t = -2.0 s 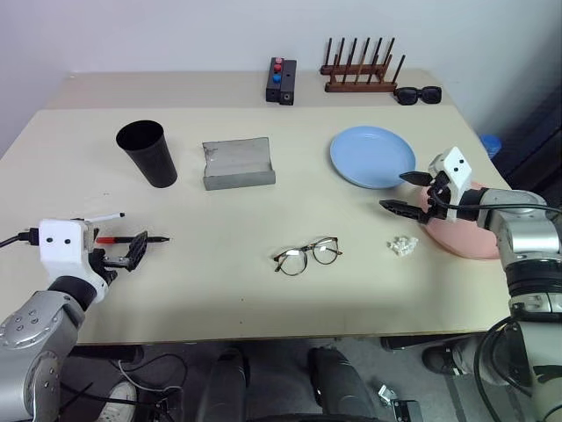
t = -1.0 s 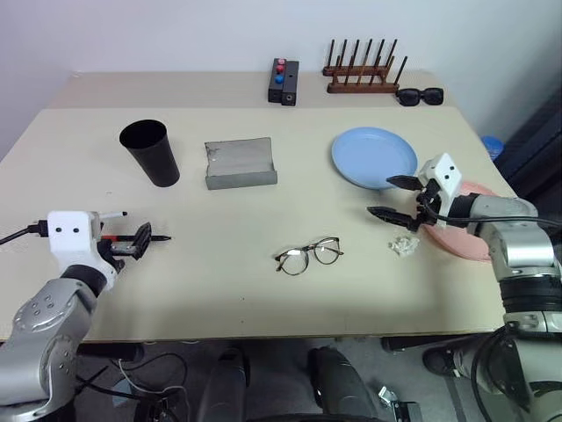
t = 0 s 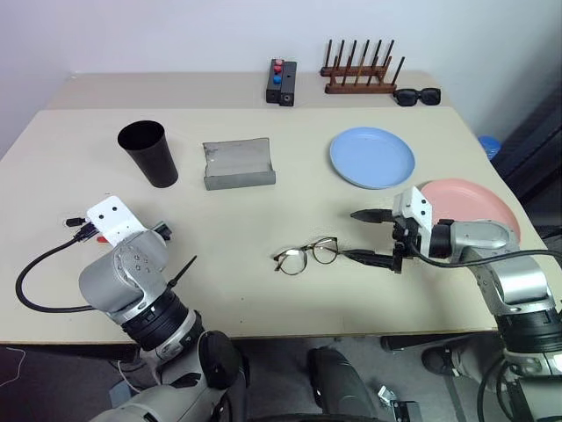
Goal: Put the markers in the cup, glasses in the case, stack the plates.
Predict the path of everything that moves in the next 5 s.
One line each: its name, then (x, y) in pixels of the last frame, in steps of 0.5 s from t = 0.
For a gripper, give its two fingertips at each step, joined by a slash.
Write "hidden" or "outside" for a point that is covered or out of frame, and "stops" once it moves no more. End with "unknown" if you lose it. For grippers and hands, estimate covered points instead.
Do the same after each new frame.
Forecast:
black marker with red cap: (133, 239) hidden hidden (119, 65) (117, 90) hidden (161, 151) stops
white marker with black cap: (96, 219) hidden hidden (96, 219) (96, 219) (96, 219) (96, 219) hidden (96, 219) (105, 176) (117, 122)
left gripper: (121, 238)/(146, 235) (114, 234)/(128, 231) (90, 189)/(95, 186) (119, 72)/(127, 71) (116, 94)/(124, 92) (106, 102)/(135, 97) (67, 132)/(110, 116) (39, 186)/(77, 163) (88, 221)/(111, 208) (103, 183)/(115, 177) (117, 137)/(126, 133)
right gripper: (350, 215)/(342, 252) (322, 212)/(312, 252) (298, 206)/(287, 249) (279, 177)/(262, 218) (272, 157)/(244, 191) (274, 156)/(244, 189) (273, 157)/(244, 190) (272, 161)/(243, 195) (270, 167)/(244, 200) (276, 158)/(248, 191) (281, 147)/(251, 179)

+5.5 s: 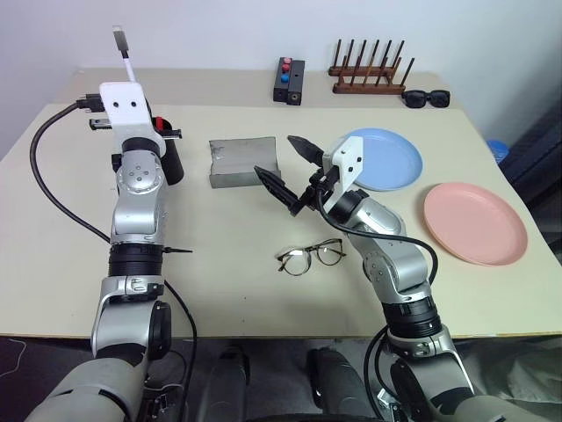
white marker with black cap: (129, 68) (133, 89) (136, 102) hidden (158, 155) stops
gray glasses case: (239, 164) (239, 164) (239, 164) (239, 164) (239, 164) (238, 165) (236, 171) (242, 216) (246, 220) stops
left gripper: (131, 91)/(138, 89) (134, 109)/(141, 107) (134, 120)/(146, 118) (140, 124)/(171, 122) (211, 140)/(246, 147) (228, 171)/(251, 187) (232, 187)/(238, 193) (228, 229)/(232, 241) (237, 222)/(242, 252) (232, 238)/(243, 271) (228, 260)/(244, 293)
right gripper: (287, 136)/(255, 166) (287, 138)/(254, 168) (286, 139)/(253, 170) (290, 140)/(258, 171) (315, 155)/(291, 191) (325, 203)/(314, 246) (331, 202)/(320, 245) (324, 208)/(315, 253) (313, 216)/(310, 260) (305, 215)/(305, 255) (305, 227)/(308, 250)

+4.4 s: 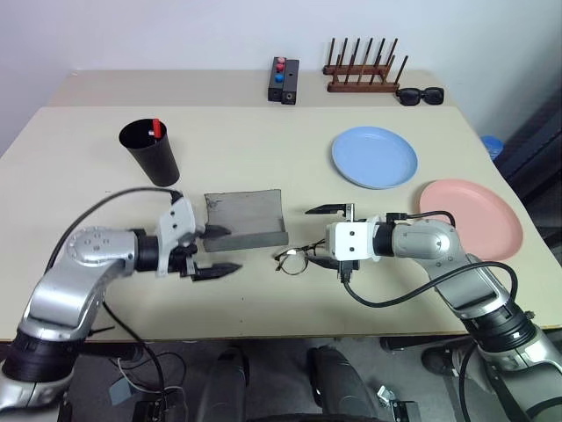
round clear-lens eyeglasses: (308, 256) (307, 254) (307, 251) (308, 258) (310, 260) (313, 263) (303, 255) (292, 245) (269, 230) (261, 227) (254, 227)
left gripper: (232, 232)/(242, 266) (231, 261)/(246, 295) (217, 255)/(234, 286) (219, 254)/(237, 285) (220, 255)/(239, 285) (222, 255)/(241, 285) (214, 250)/(233, 279) (203, 244)/(224, 272) (183, 244)/(206, 268) (170, 247)/(194, 270) (165, 248)/(190, 270)
right gripper: (305, 213)/(305, 257) (305, 223)/(308, 251) (304, 240)/(307, 245) (305, 240)/(310, 251) (306, 241)/(312, 257) (308, 242)/(314, 263) (299, 238)/(304, 253) (289, 234)/(291, 240) (267, 220)/(268, 225) (260, 220)/(260, 225) (254, 214)/(252, 233)

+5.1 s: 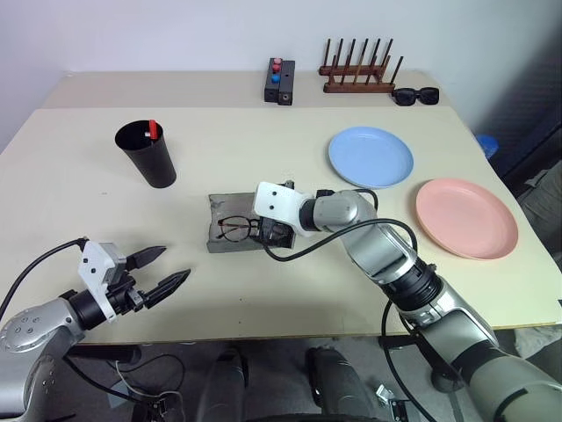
gray glasses case: (249, 222) (249, 223) (249, 223) (249, 223) (249, 223) (249, 223) (249, 223) (250, 229) (251, 235) stops
blue plate: (373, 157) (373, 157) (373, 157) (373, 157) (373, 157) (373, 157) (373, 157) (373, 157) (373, 157) (375, 153) (415, 162)
left gripper: (167, 248)/(191, 270) (171, 248)/(196, 269) (171, 248)/(196, 269) (171, 252)/(196, 273) (169, 249)/(194, 269) (185, 166)/(194, 171) (223, 181)/(228, 185) (232, 204)/(237, 210) (239, 228)/(244, 237) (249, 230)/(253, 241) (261, 230)/(266, 240)
right gripper: (253, 211)/(250, 236) (248, 193)/(242, 231) (241, 186)/(235, 231) (241, 195)/(236, 237) (251, 153)/(242, 187) (270, 198)/(270, 204) (301, 216)/(301, 223) (319, 205)/(319, 212) (345, 181)/(342, 191) (370, 174)/(365, 186) (403, 190)/(400, 196)

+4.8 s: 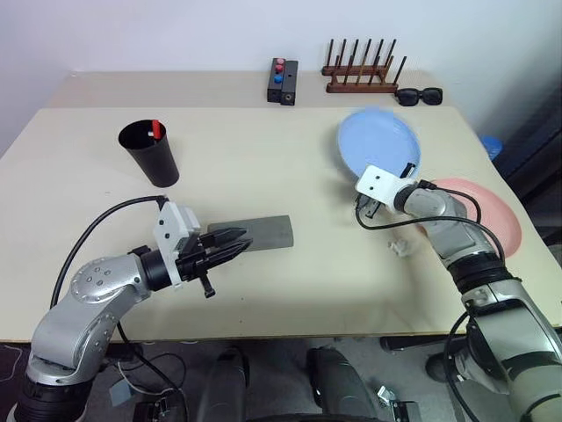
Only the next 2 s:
blue plate: (378, 147) (469, 184) (474, 215) stops
crumpled white paper: (403, 246) (403, 246) (403, 246) (403, 246) (457, 192)
left gripper: (248, 230)/(253, 240) (282, 229)/(286, 239) (282, 238)/(286, 248) (271, 239)/(277, 249) (248, 221)/(252, 230)
right gripper: (371, 173)/(368, 179) (452, 215)/(448, 221) (445, 215)/(430, 247) (403, 240)/(398, 251) (456, 190)/(453, 195)

